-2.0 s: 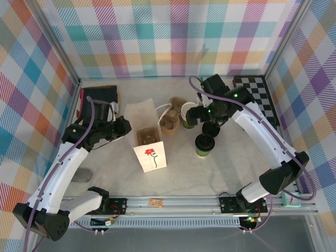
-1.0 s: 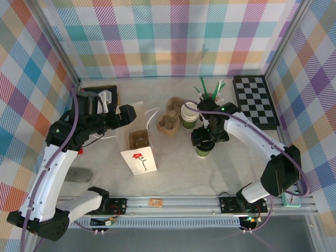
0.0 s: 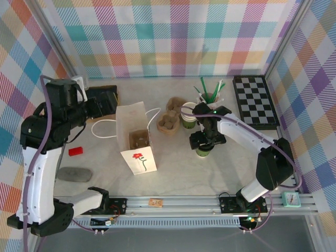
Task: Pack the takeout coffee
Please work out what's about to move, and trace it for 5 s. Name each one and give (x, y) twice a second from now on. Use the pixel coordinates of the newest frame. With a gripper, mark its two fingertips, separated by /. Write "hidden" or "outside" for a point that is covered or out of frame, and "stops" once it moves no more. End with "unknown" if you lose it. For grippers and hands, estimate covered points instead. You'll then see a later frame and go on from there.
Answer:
white paper bag with rose print: (136, 138) (136, 138) (136, 138) (136, 138) (136, 138) (136, 138) (138, 138) (143, 136) (151, 134) (154, 132) (154, 132)
green coffee cup with black lid: (204, 145) (204, 145) (204, 145) (204, 145) (204, 144) (203, 142) (203, 137) (207, 123) hidden (170, 112) (163, 113)
brown pulp cup carrier: (140, 142) (140, 142) (140, 142) (140, 142) (140, 142) (140, 142) (141, 141) (146, 140) (151, 138) (153, 137) (154, 136)
robot's left gripper: (89, 105)/(112, 98) (96, 127)/(116, 120) (90, 129)/(111, 122) (100, 146)/(119, 137) (106, 144)/(122, 138) (108, 143)/(122, 137) (112, 141)/(125, 136) (125, 137)/(126, 137) (139, 135)/(139, 135) (146, 134)/(147, 134) (142, 134)/(150, 132)
robot's right gripper: (196, 147)/(215, 143) (195, 148)/(214, 144) (194, 147)/(213, 144) (194, 148)/(212, 145) (196, 149)/(211, 146) (196, 149)/(211, 146) (195, 138)/(212, 135) (197, 124)/(215, 120) (197, 110)/(215, 105) (182, 107)/(199, 101) (156, 118)/(172, 110)

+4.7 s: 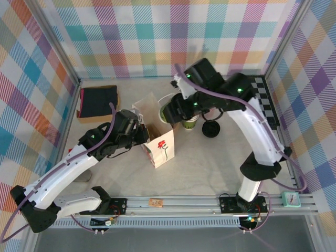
white paper bag with rose print: (155, 131) (154, 133) (153, 134) (151, 134) (156, 138) (163, 143) (163, 144) (161, 145) stops
green coffee cup with black lid: (170, 112) (158, 113) hidden hidden hidden hidden hidden hidden hidden hidden hidden
brown pulp cup carrier: (154, 136) (154, 136) (153, 137) (152, 138) (156, 141) (161, 146) stops
robot's left gripper: (146, 134)/(147, 134) (138, 134)/(148, 131) (136, 134)/(145, 132) (138, 135)/(143, 134) (148, 139)/(148, 139) (151, 145)/(161, 144) (140, 146)/(161, 144) (138, 145)/(158, 145) (131, 143)/(150, 143) (120, 142)/(137, 142) (122, 142)/(133, 142)
robot's right gripper: (168, 116)/(184, 108) (151, 117)/(167, 109) (145, 121)/(160, 113) (150, 124)/(166, 114) (152, 126)/(169, 114) (154, 130)/(170, 117) (152, 132)/(168, 120) (149, 132)/(165, 120) (148, 135)/(163, 122) (149, 138)/(162, 124) (148, 140)/(160, 126)

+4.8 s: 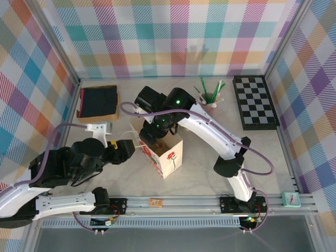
robot's left gripper: (122, 142)/(135, 142) (125, 142)/(134, 141) (128, 139)/(137, 138) (133, 138)/(136, 138) (136, 138)/(138, 138) (138, 139)/(138, 139) (135, 139)/(136, 139) stops
robot's right gripper: (148, 139)/(161, 125) (149, 141)/(161, 127) (151, 142)/(164, 129) (155, 146)/(168, 134) (157, 149)/(171, 138) (158, 152)/(172, 141) (157, 153)/(171, 142) (158, 155)/(172, 145) (156, 154)/(170, 145) (156, 155)/(170, 145) (159, 158)/(173, 148)

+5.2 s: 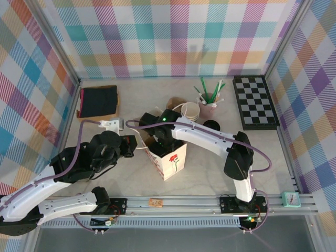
robot's right gripper: (159, 158)/(173, 148) (159, 158)/(173, 148) (159, 159)/(173, 150) (160, 160)/(174, 151) (160, 160)/(174, 151) (161, 161)/(175, 151) (162, 162)/(176, 152) (163, 163)/(177, 153) (162, 164)/(176, 154) stops

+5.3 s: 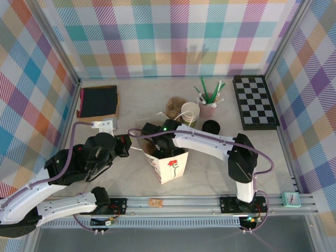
white paper bag with rose print: (163, 150) (161, 149) (161, 149) (161, 149) (160, 149) (160, 149) (161, 150) (161, 151) (163, 152) (170, 153) (170, 154)
robot's left gripper: (128, 136)/(129, 136) (127, 136)/(128, 136) (127, 136)/(128, 136) (127, 136)/(128, 136) (127, 135)/(128, 135) (127, 135)/(127, 135) (127, 135)/(127, 135) (127, 135)/(127, 135) (127, 135)/(129, 134) (116, 129)/(136, 127) (110, 120)/(129, 117)

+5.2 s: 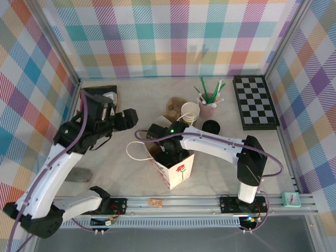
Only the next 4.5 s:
robot's left gripper: (118, 119)/(134, 115) (136, 122)/(147, 123) (140, 126)/(146, 127) (143, 127)/(144, 127) (142, 126)/(142, 126) (141, 126)/(141, 126) (140, 125)/(140, 125) stops

